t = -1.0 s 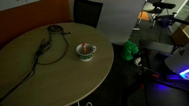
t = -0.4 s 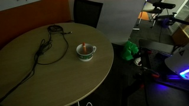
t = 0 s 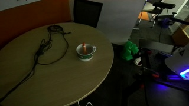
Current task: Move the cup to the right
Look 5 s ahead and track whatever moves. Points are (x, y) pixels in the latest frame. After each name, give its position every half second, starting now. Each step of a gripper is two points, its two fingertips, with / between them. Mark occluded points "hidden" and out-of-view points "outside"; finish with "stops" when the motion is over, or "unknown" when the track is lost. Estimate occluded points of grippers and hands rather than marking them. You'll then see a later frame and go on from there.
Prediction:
green and white cup: (86, 52) (86, 52) (86, 52) (86, 52) (86, 52) (86, 52) (86, 52) (86, 52) (87, 52) (87, 47) (89, 37)
orange marker: (84, 49) (84, 49) (84, 49) (84, 49) (84, 49) (85, 49) (85, 49) (85, 49) (86, 49) (85, 43) (89, 32)
gripper: outside (135, 9)/(126, 13) (123, 22)/(112, 25) (122, 23)/(111, 26) (122, 24)/(111, 27) (114, 38)/(101, 39) (105, 49)/(93, 50) (100, 52)/(93, 52) (96, 52)/(95, 52) (95, 46)/(94, 46) (96, 37)/(95, 37)

